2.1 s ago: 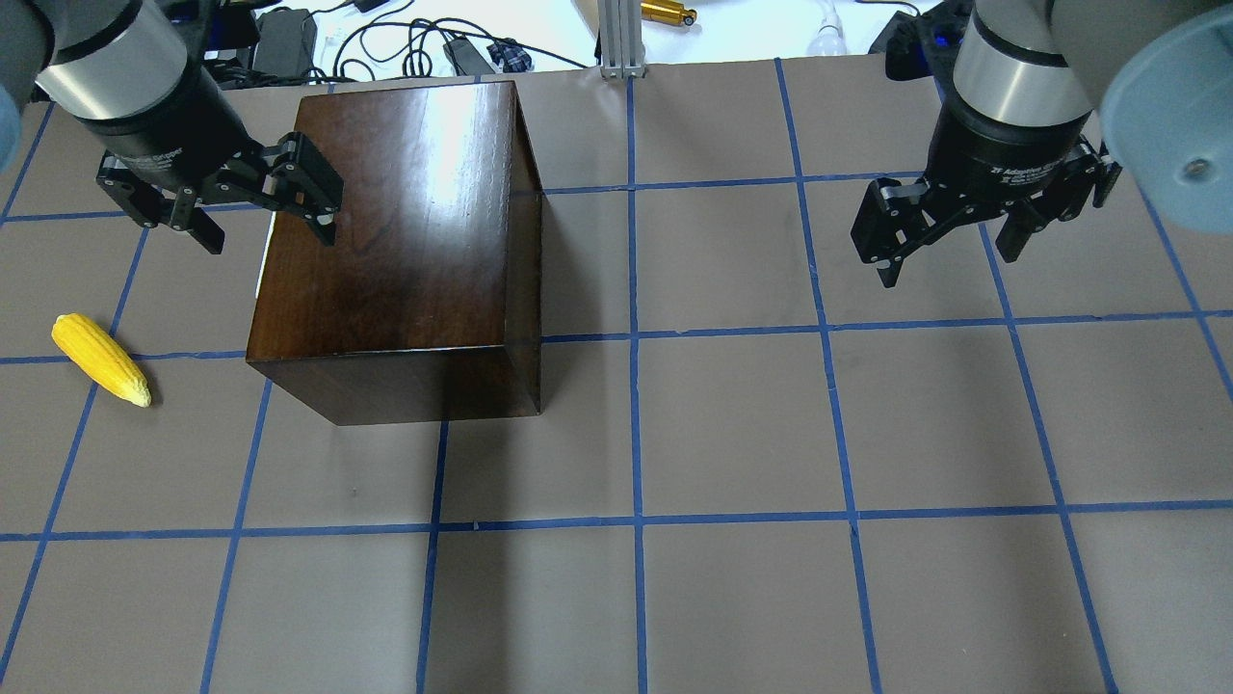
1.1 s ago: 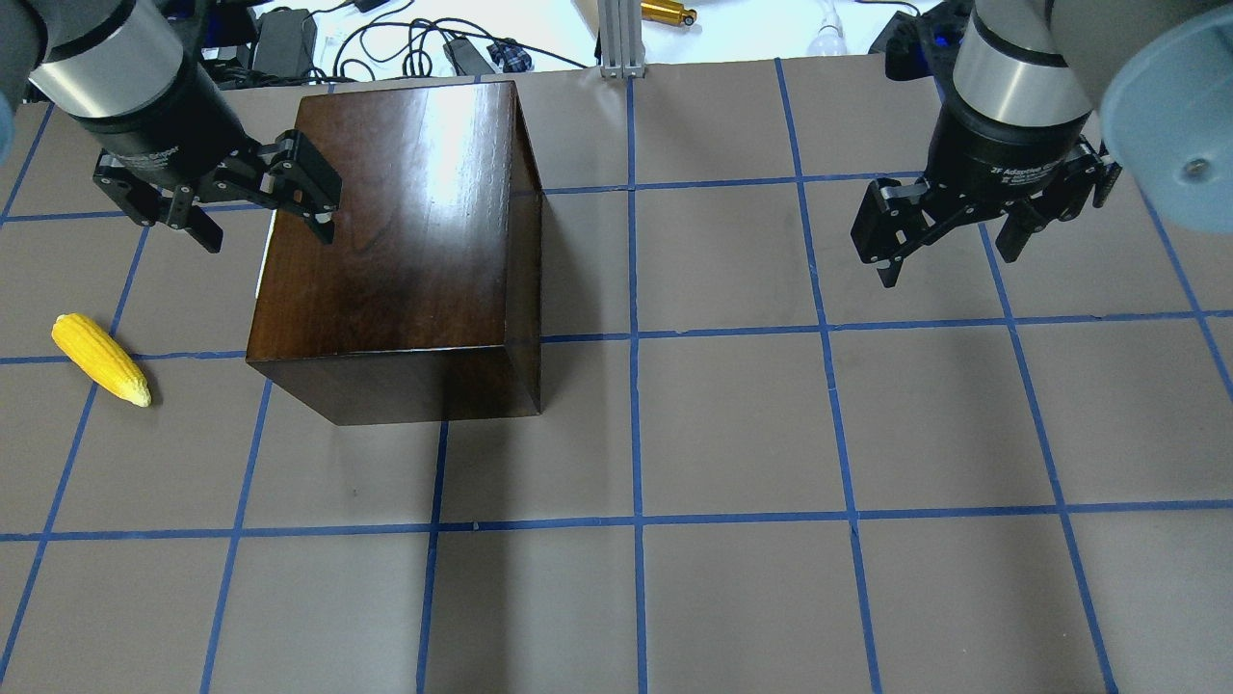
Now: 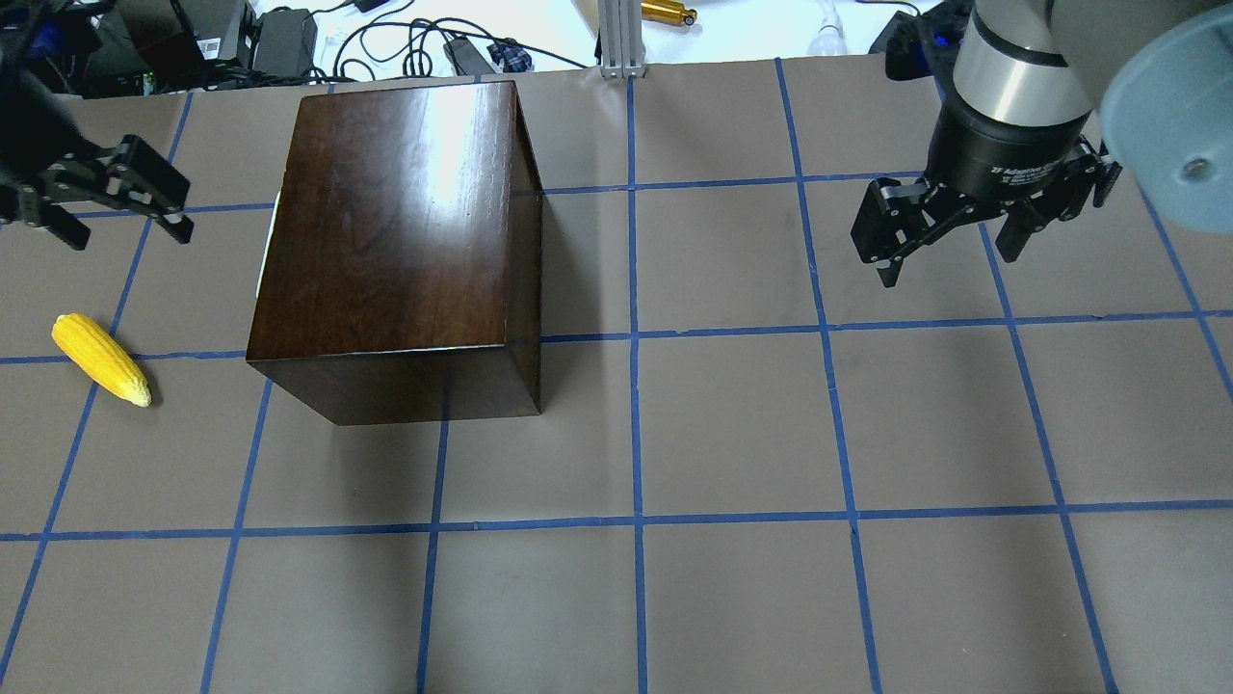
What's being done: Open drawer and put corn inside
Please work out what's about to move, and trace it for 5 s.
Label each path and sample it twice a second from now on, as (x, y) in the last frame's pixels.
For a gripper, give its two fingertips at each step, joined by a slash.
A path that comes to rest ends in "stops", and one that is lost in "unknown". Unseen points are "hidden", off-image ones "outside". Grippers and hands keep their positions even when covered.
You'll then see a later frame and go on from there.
wooden drawer: (358, 254) (358, 254) (358, 254) (358, 254) (358, 254) (358, 254) (358, 254) (358, 254) (353, 254) (342, 254) (331, 254)
robot's left gripper: (92, 241)/(189, 235) outside/(71, 259) (90, 272)/(150, 256) (170, 262)/(213, 236) (205, 262)/(245, 233) (231, 261)/(273, 234) (247, 264)/(289, 238) (257, 270)/(298, 245) (254, 276)/(295, 252) (235, 281)/(277, 257) (216, 286)/(258, 261)

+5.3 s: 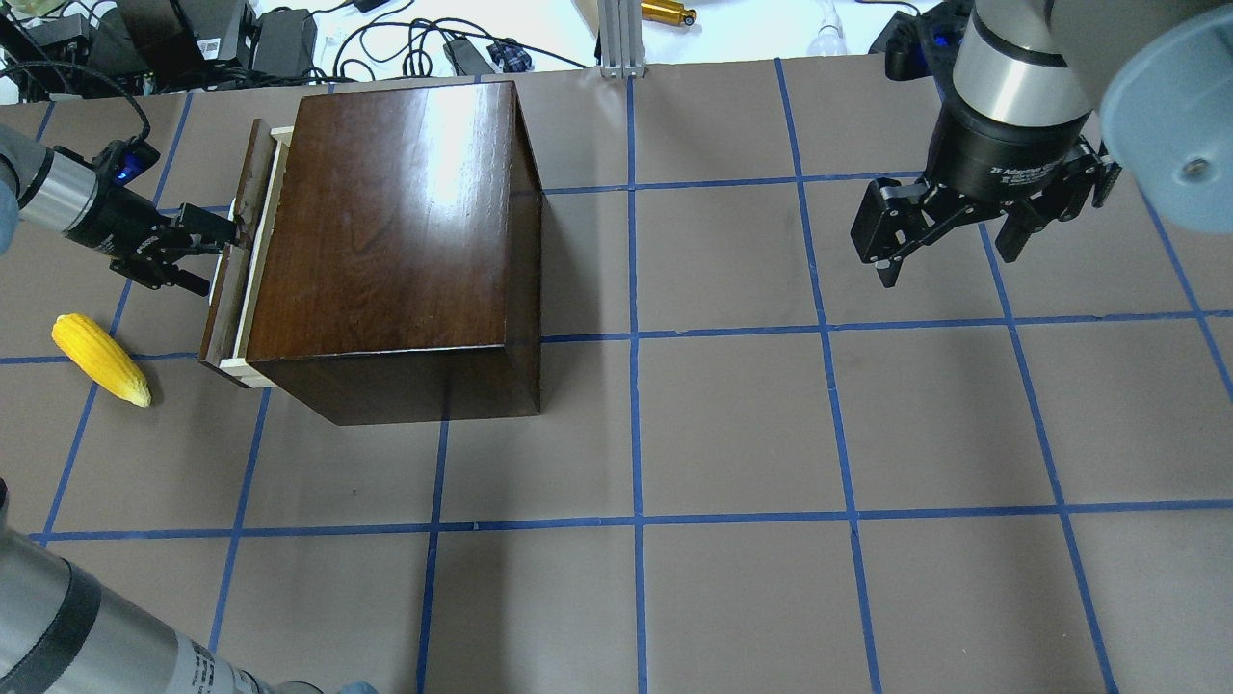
wooden drawer: (326, 254) (316, 255) (305, 256) (293, 256) (290, 256) (281, 258) (272, 258) stops
robot's left gripper: (211, 288)/(255, 264) (200, 289)/(244, 264) (191, 292)/(235, 268) (180, 295)/(224, 270) (177, 295)/(221, 270) (164, 299)/(208, 274) (157, 300)/(201, 275) (145, 299)/(189, 274) (106, 277)/(155, 252) (17, 291)/(82, 272) outside/(60, 304)

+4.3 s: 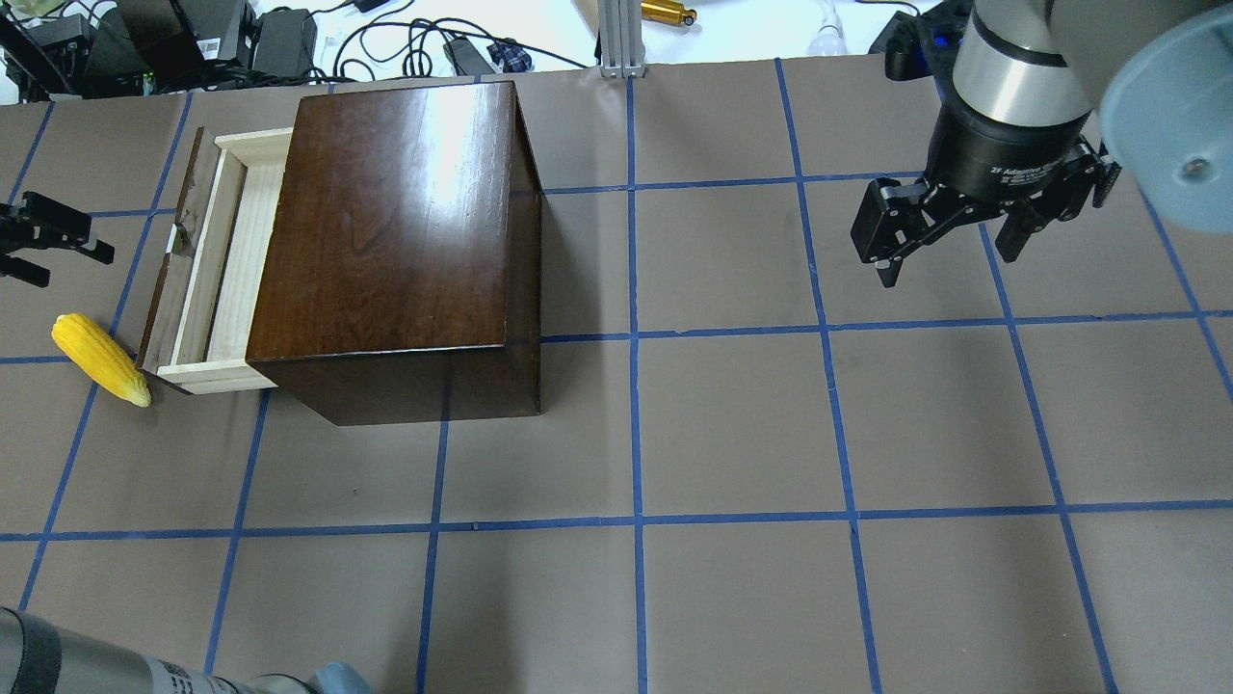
yellow corn cob: (102, 359) (102, 359) (102, 359) (102, 359) (99, 367) (93, 372) (86, 375) (72, 370) (51, 359) (19, 332) (7, 290)
robot's left gripper: (49, 280)/(109, 259) outside/(58, 293) (9, 322)/(76, 316) (33, 337)/(97, 330) (55, 348)/(115, 341) (67, 355)/(126, 348) (72, 357)/(128, 350) (90, 357)/(117, 354) (96, 351)/(99, 351) (60, 329)/(63, 329) (23, 293)/(27, 293)

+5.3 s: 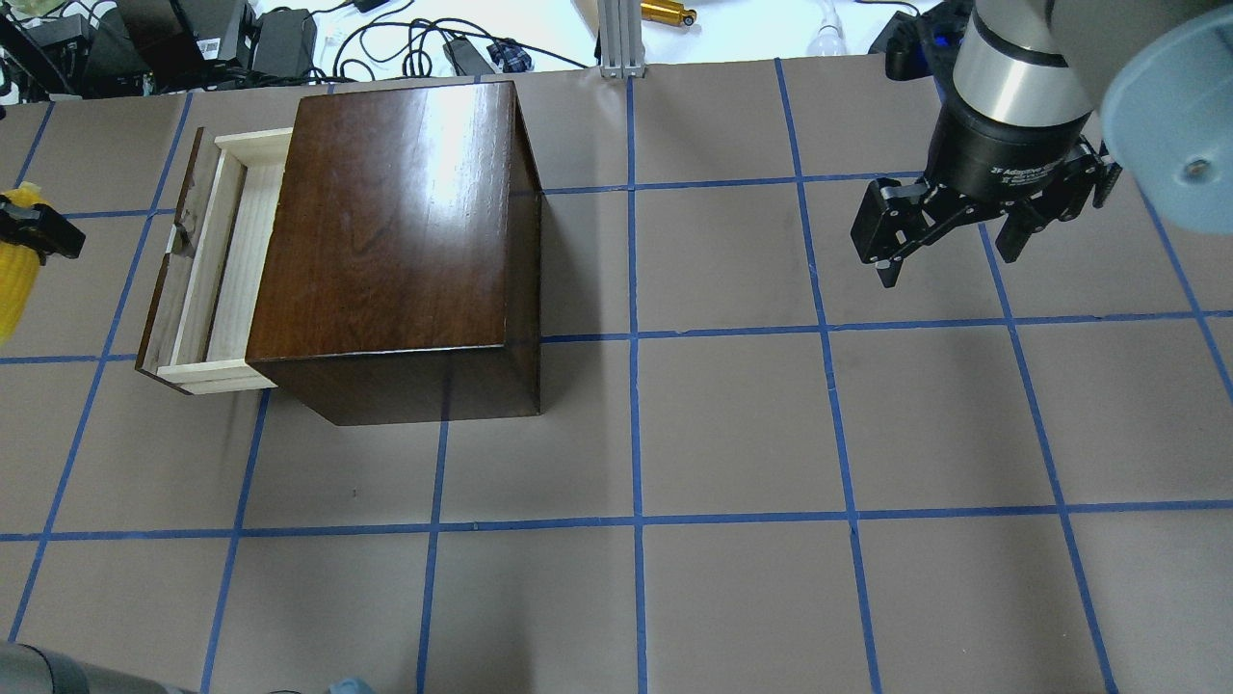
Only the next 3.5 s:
yellow corn cob: (12, 268) (125, 242) (171, 238) (210, 261) (240, 262) stops
robot's left gripper: (56, 266)/(60, 266) (173, 231)/(177, 231) (214, 229)/(218, 229) (192, 228)/(239, 223) (155, 214)/(232, 207) (172, 195)/(264, 188) (273, 217)/(369, 214) (295, 225)/(391, 222)

